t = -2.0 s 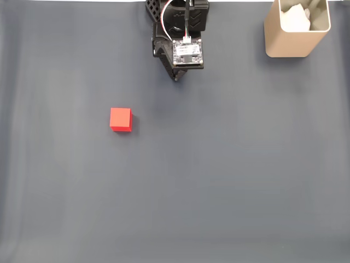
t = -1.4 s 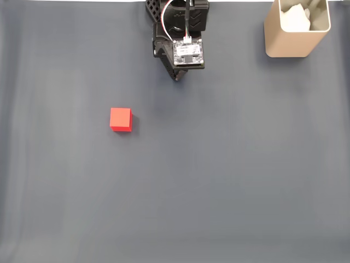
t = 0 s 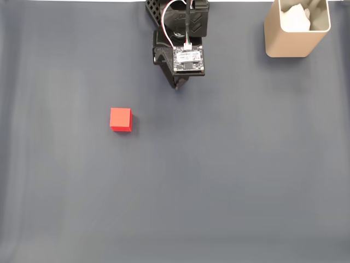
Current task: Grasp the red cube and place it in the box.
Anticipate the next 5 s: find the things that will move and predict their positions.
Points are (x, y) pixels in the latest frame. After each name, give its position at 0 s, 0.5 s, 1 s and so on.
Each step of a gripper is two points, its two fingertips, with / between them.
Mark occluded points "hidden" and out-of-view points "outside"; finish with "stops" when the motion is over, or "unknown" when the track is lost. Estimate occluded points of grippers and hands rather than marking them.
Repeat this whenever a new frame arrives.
black gripper: (174, 88)/(177, 89) (176, 95)/(180, 97) (154, 91)/(159, 92) (126, 94)/(134, 96) (110, 97)/(133, 102) (103, 102)/(145, 108) (101, 110)/(149, 118) (101, 114)/(150, 121) (104, 113)/(152, 119) (106, 112)/(153, 117) (104, 116)/(151, 122)

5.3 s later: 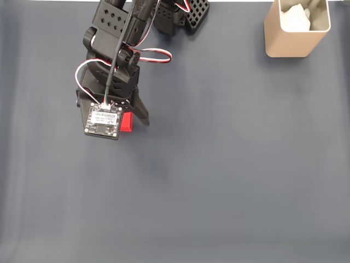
red cube: (121, 119) (121, 120) (121, 120) (122, 118) (124, 116) (126, 113) (152, 104) (196, 90) (239, 76) (268, 56) (288, 36)
black gripper: (103, 119)/(148, 125) (107, 122)/(152, 128) (109, 124)/(153, 130) (110, 122)/(149, 127) (112, 119)/(145, 123) (114, 116)/(140, 119) (142, 108)/(164, 107) (187, 97)/(208, 90) (232, 87)/(252, 72) (265, 67)/(277, 52) (288, 46)/(292, 32)

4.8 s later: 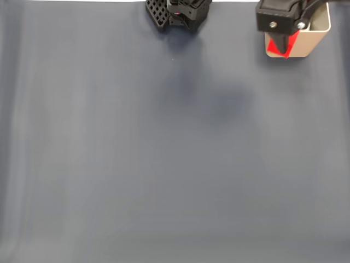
red cube: (283, 43) (295, 25) (302, 14) (308, 7) (315, 1) (308, 12) (301, 24) (293, 30) (290, 31) stops
black gripper: (283, 53)/(289, 39) (297, 35)/(297, 22) (306, 23)/(303, 12) (314, 15)/(309, 6) (323, 6)/(314, 0) (325, 6)/(310, 0) (328, 6)/(305, 0) (331, 7)/(302, 0) (333, 9)/(301, 0) (331, 16)/(301, 1) (310, 48)/(293, 28)

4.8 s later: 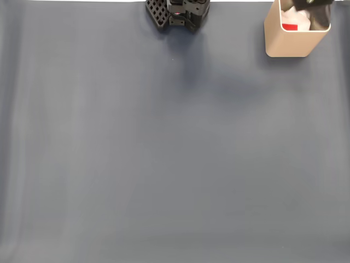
black gripper: (327, 27)/(301, 2) (284, 78)/(282, 67) (236, 101)/(238, 95) (192, 115)/(198, 114) (171, 112)/(176, 112) (169, 104)/(173, 105) (167, 99)/(172, 100) (171, 91)/(174, 93) (174, 84)/(177, 85) (176, 79)/(179, 80) (178, 79)/(181, 80)

